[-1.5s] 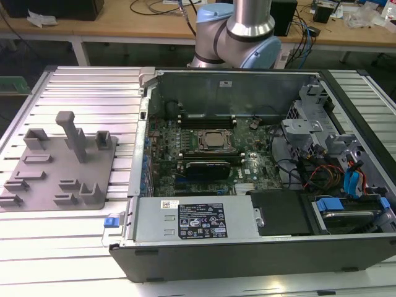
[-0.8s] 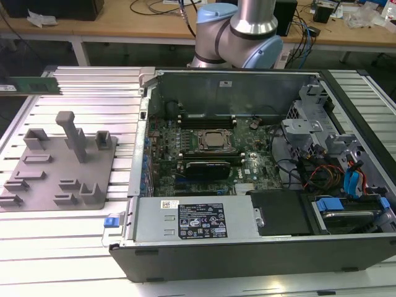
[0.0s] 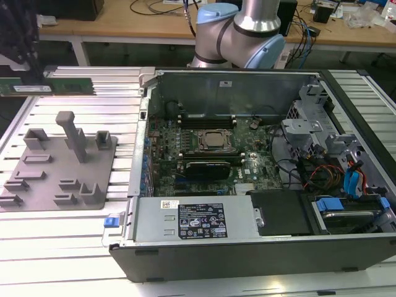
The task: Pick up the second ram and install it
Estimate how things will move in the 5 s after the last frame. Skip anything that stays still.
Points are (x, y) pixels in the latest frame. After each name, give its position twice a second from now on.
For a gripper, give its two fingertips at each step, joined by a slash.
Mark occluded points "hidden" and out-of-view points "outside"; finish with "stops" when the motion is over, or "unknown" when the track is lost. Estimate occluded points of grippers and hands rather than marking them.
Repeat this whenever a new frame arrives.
green RAM stick: (46, 87) (72, 89) (97, 91) (123, 93) (148, 97) (174, 99) (193, 101) (210, 102) (214, 103) (215, 105) (215, 108)
gripper: (46, 100)/(46, 100) (70, 100)/(70, 100) (97, 102)/(97, 102) (120, 105)/(120, 105) (144, 108)/(144, 108) (172, 110)/(172, 110) (196, 111)/(196, 111) (206, 111)/(206, 111) (208, 111)/(208, 111) (208, 112)/(208, 112) (208, 115)/(208, 115)

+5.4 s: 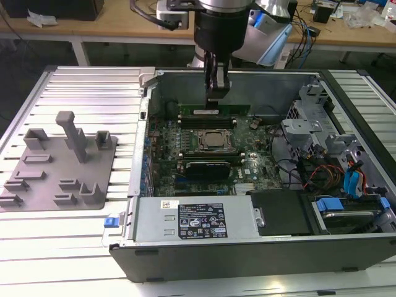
green RAM stick: (215, 111) (214, 116) (214, 121) (214, 126) (214, 130) (213, 133) (213, 134) (213, 135) (213, 135) (213, 136) (212, 139)
gripper: (209, 117)/(209, 117) (208, 123)/(208, 123) (208, 127)/(208, 127) (208, 133)/(208, 133) (208, 136)/(208, 136) (208, 139)/(208, 139) (207, 141)/(207, 141) (207, 141)/(207, 141) stops

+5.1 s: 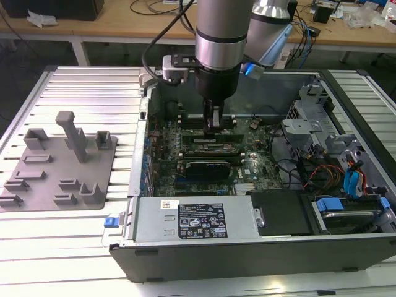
green RAM stick: (212, 139) (213, 141) (213, 143) (213, 145) (213, 147) (213, 149) stops
gripper: (207, 145)/(207, 145) (207, 147)/(207, 147) (207, 149)/(207, 149) (207, 151)/(207, 151) (207, 154)/(207, 154) stops

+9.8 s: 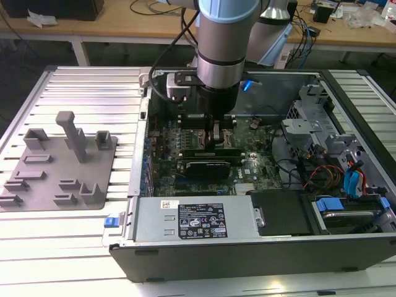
gripper: (207, 153)/(208, 156) (208, 152)/(208, 155) (213, 152)/(213, 154) (213, 152)/(214, 154) (214, 152)/(214, 152) (214, 152)/(214, 152) (214, 152)/(214, 152) (214, 152)/(214, 152) (217, 152)/(217, 152) (221, 152)/(221, 152) (225, 152)/(225, 152)

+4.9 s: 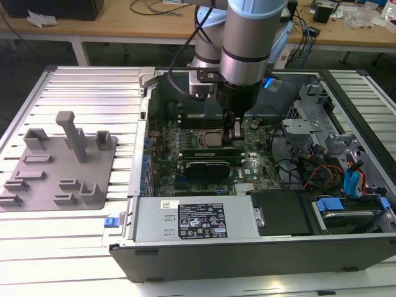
gripper: (224, 152)/(224, 152) (227, 152)/(227, 152) (233, 152)/(233, 152) (238, 152)/(238, 152) (238, 153)/(238, 153) (236, 155)/(236, 155) (236, 156)/(236, 156) (236, 156)/(236, 156) (236, 156)/(236, 156) (237, 153)/(237, 153) (237, 152)/(237, 152)

